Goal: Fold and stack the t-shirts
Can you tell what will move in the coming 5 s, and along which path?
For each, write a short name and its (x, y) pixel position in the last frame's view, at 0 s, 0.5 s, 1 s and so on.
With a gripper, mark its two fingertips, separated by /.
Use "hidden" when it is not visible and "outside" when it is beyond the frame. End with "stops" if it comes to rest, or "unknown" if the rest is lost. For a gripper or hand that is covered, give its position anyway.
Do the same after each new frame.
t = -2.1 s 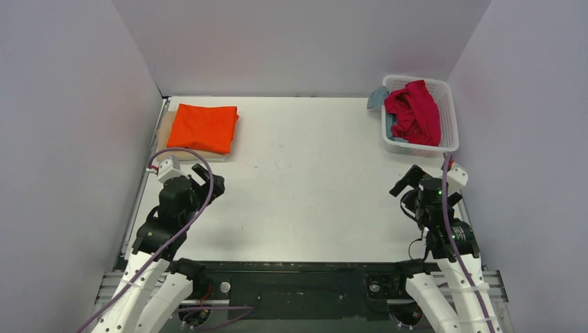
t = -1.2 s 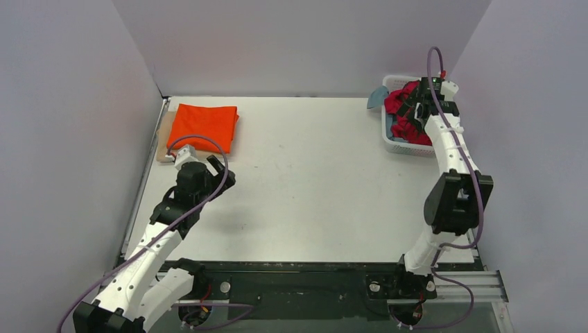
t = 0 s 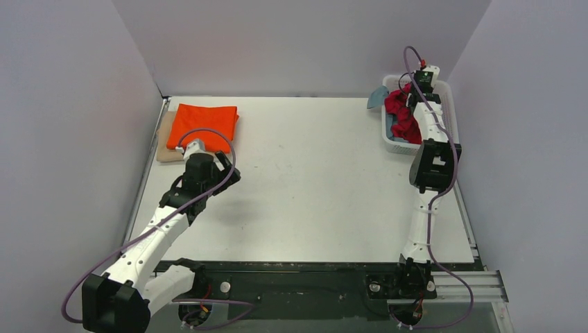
red t-shirt: (412, 113) (410, 111) (398, 103) (341, 113) (319, 158) (332, 185) (332, 185) (332, 184) (330, 181) (313, 177) (286, 167)
robot's left gripper: (217, 184)/(238, 171) (225, 183)/(245, 171) (217, 184)/(236, 173) (208, 194)/(228, 182) (206, 199)/(226, 186) (239, 198)/(258, 188) (276, 212)/(297, 209) (301, 205)/(307, 204) (289, 183)/(289, 183) (239, 125)/(239, 125) (123, 111)/(123, 111)
robot's right gripper: (416, 102)/(416, 102) (429, 91)/(429, 91) (417, 35)/(417, 35) (361, 27)/(361, 27) (357, 135)/(358, 135) (378, 175)/(403, 186) (348, 211)/(371, 219) (352, 209)/(360, 213) (372, 197)/(372, 197) (411, 151)/(411, 151) (450, 137)/(450, 137)

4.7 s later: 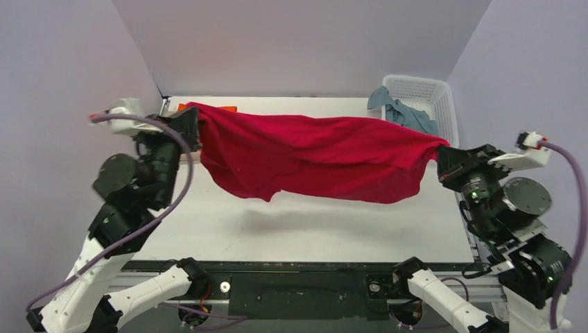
red t-shirt: (308, 155) (268, 176) (289, 191) (302, 201) (302, 201) (302, 201) (302, 201) (304, 200) stops
robot's left gripper: (191, 106)/(191, 106) (97, 124)/(97, 124) (190, 133)/(190, 133) (212, 151)/(233, 143) (219, 197)/(241, 186) (230, 261)/(245, 254) (235, 263)/(242, 259) (244, 248)/(244, 248) (248, 230)/(248, 230) (243, 226)/(243, 226) (241, 226)/(241, 226)
robot's right gripper: (437, 135)/(437, 135) (452, 145)/(452, 145) (408, 156)/(408, 156) (379, 151)/(400, 160) (391, 185)/(414, 202) (391, 205)/(412, 223) (391, 206)/(412, 224) (389, 213)/(408, 230) (389, 234)/(401, 246) (389, 233)/(396, 241) (386, 229)/(386, 229)

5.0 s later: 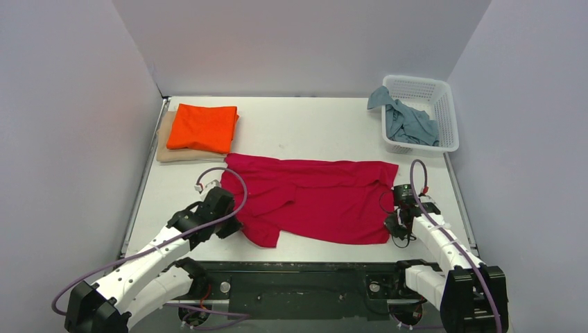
red t-shirt: (306, 198) (313, 182) (302, 167) (278, 185) (284, 209) (300, 211) (305, 209) stops
robot's left gripper: (241, 226)/(241, 226) (234, 184)/(234, 184) (168, 112)/(168, 112) (56, 92)/(56, 92) (127, 97)/(127, 97) (223, 126)/(223, 126) (241, 118)/(241, 118) (237, 112)/(257, 110) (251, 146)/(271, 142) (256, 165)/(275, 158) (251, 168)/(271, 162)
robot's right gripper: (387, 230)/(387, 230) (394, 183)/(394, 183) (438, 126)/(438, 126) (492, 123)/(492, 123) (462, 148)/(462, 148) (409, 165)/(409, 165) (391, 149)/(391, 149) (386, 136)/(401, 150) (355, 154)/(374, 166) (336, 148)/(353, 159) (334, 144)/(351, 155)

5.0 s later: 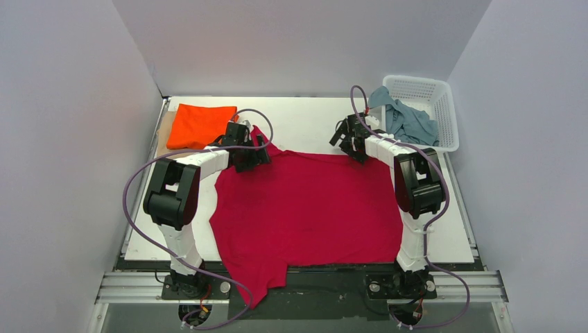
red t-shirt: (305, 209) (305, 209) (305, 209) (305, 205) (305, 205) (305, 205) (305, 205) (305, 205) (305, 204) (305, 198) (305, 195)
robot's left gripper: (251, 168)/(271, 162) (251, 168)/(271, 162) (251, 168)/(270, 162) (248, 168)/(268, 162) (248, 168)/(268, 162) (256, 155)/(274, 147) (257, 156)/(271, 151) (263, 152)/(269, 149) (267, 145)/(267, 145) (279, 119)/(285, 119) (267, 112)/(287, 113)
robot's right gripper: (334, 144)/(351, 155) (337, 149)/(355, 160) (335, 146)/(352, 157) (332, 128)/(348, 141) (332, 119)/(349, 131) (331, 180)/(352, 185) (332, 184)/(352, 189) (332, 184)/(353, 189) stops

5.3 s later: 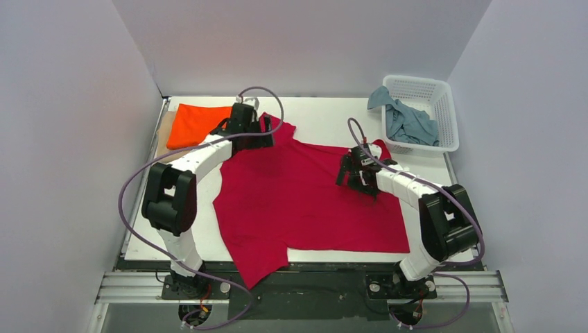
red t-shirt: (304, 195) (304, 195) (302, 193) (300, 186) (300, 184) (300, 184) (302, 188) (304, 195) stops
robot's left gripper: (252, 144)/(274, 141) (243, 173)/(264, 168) (237, 173)/(257, 167) (234, 172)/(255, 167) (234, 172)/(255, 167) (234, 169)/(254, 163) (233, 176)/(253, 169) (229, 178)/(250, 171) (233, 191)/(257, 183) (244, 273)/(261, 273) (248, 282)/(260, 283)
robot's right gripper: (340, 183)/(361, 190) (327, 152)/(346, 161) (323, 136)/(340, 147) (321, 116)/(335, 129) (337, 84)/(350, 99) (333, 155)/(353, 163) (342, 194)/(363, 202) (348, 203)/(372, 212) (387, 200)/(408, 219) (394, 217)/(412, 237) (395, 221)/(412, 242)

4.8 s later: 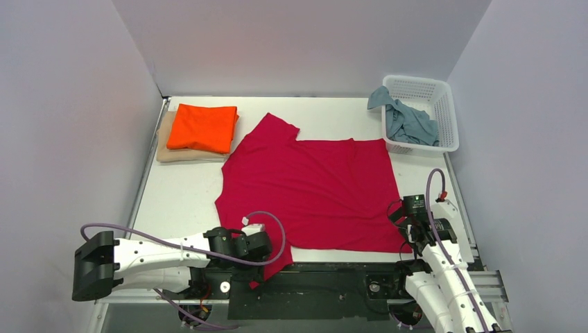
red t-shirt: (304, 195) (304, 195) (304, 195) (305, 197) (305, 198) (308, 195) (308, 185) (308, 181) stops
robot's left gripper: (249, 281)/(263, 281) (251, 283)/(251, 283) (255, 276)/(255, 276) (255, 274)/(255, 274) (251, 277)/(251, 277) (257, 227)/(257, 227) (254, 191)/(254, 191) (254, 176)/(254, 176) (242, 161)/(264, 157) (237, 186)/(258, 178) (244, 208)/(263, 199)
robot's right gripper: (395, 219)/(413, 239) (393, 226)/(408, 247) (395, 230)/(401, 241) (401, 239)/(401, 239) (402, 240)/(402, 240) (401, 240)/(402, 241) (402, 216)/(402, 216) (398, 198)/(398, 198) (397, 188)/(405, 197) (399, 203)/(412, 214) (394, 213)/(401, 220)

